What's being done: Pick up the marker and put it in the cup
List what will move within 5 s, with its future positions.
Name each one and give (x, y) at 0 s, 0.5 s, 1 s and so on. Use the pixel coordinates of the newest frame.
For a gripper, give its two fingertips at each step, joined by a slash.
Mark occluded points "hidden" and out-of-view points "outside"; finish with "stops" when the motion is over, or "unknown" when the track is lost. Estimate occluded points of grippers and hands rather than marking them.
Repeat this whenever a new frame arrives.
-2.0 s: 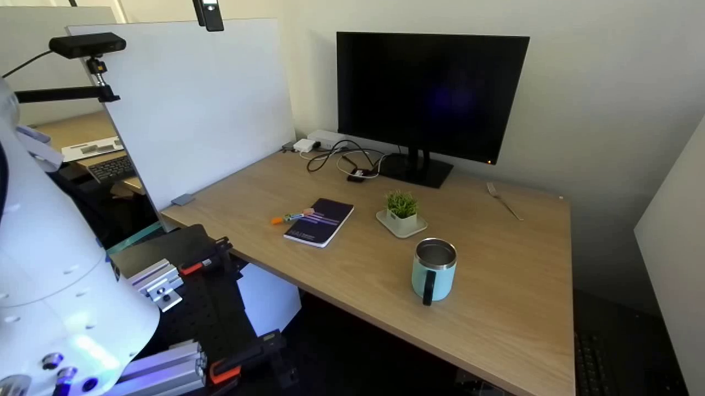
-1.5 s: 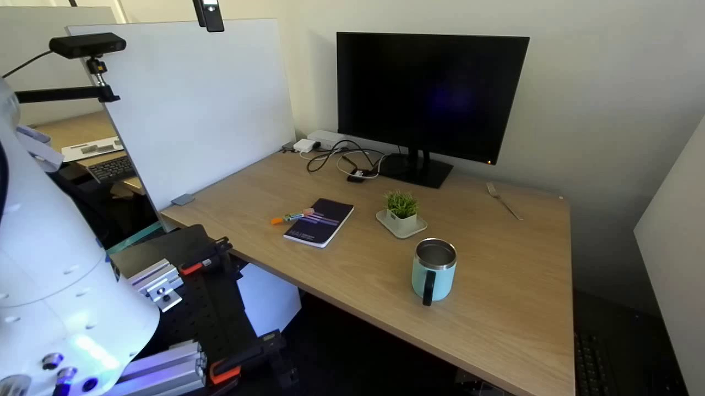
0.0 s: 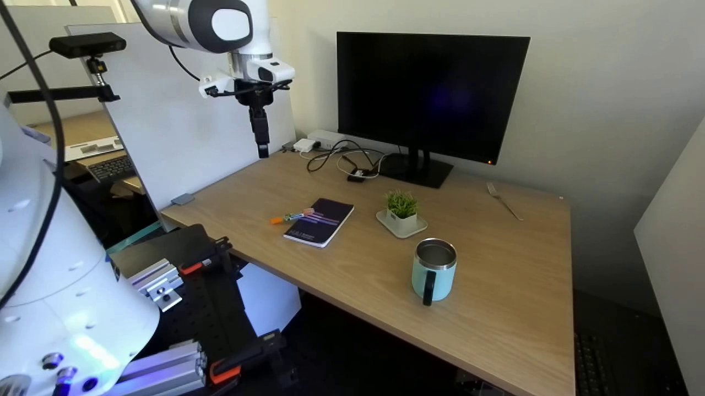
gripper: (266, 157)/(261, 142) (281, 178)/(276, 162) (289, 191)/(284, 176) (290, 195)/(284, 180) (290, 195)/(285, 180) (287, 198)/(281, 183) (286, 218)/(280, 203) (301, 221)/(295, 207) (303, 220)/(297, 208) (303, 215)/(300, 210) (303, 213)/(301, 209)

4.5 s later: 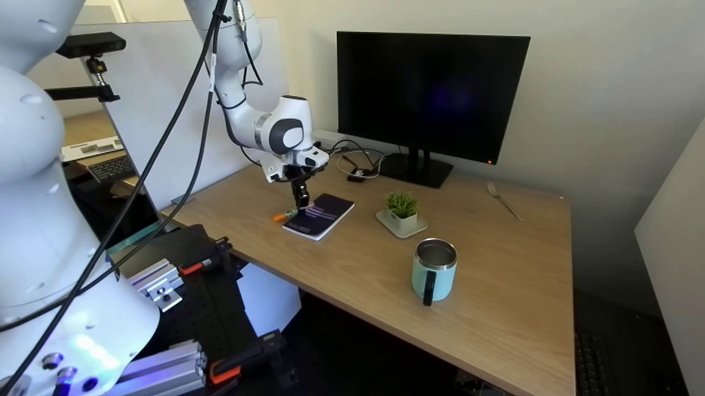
orange marker: (294, 211) (295, 209) (303, 190) (318, 188) (334, 185) (352, 192) (371, 200) (390, 209) (414, 224) (421, 230) (421, 230)
gripper: (303, 214)/(300, 210) (303, 212)/(301, 208) (312, 192)/(310, 188) (328, 181)/(327, 178) (342, 183)/(343, 181) (365, 187)/(367, 186) (385, 191)/(386, 190) (398, 205)/(399, 203) (428, 222)/(428, 220) (430, 228)/(430, 225) (430, 228)/(430, 225)

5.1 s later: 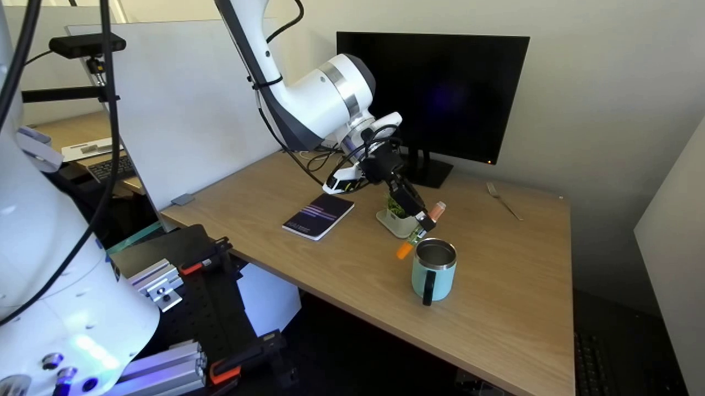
orange marker: (421, 230) (420, 229) (420, 227) (427, 217) (436, 216) (443, 228) (443, 241) (444, 255) (443, 265) stops
gripper: (430, 228)/(430, 225) (430, 228)/(430, 225) (429, 225)/(429, 223) (436, 214)/(436, 212) (445, 211)/(444, 209) (451, 223)/(450, 221) (456, 235)/(454, 232) (450, 248)/(448, 244) (452, 251)/(449, 243) (458, 235)/(452, 222) (461, 200)/(446, 189)

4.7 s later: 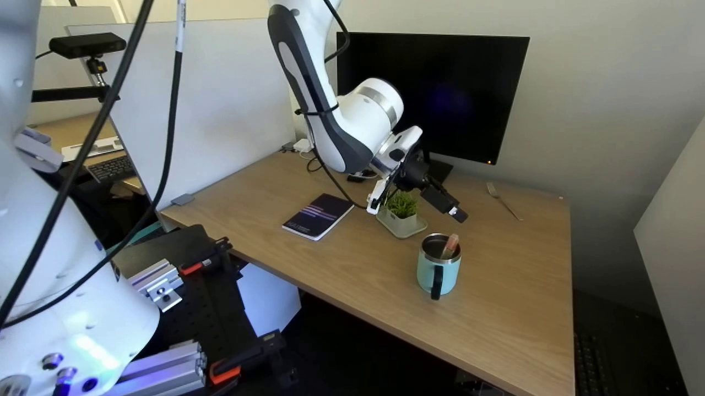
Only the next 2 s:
gripper: (462, 217)/(454, 206) (448, 200)/(430, 189) (402, 221)/(383, 208) (395, 197)/(374, 185) (392, 181)/(369, 169)

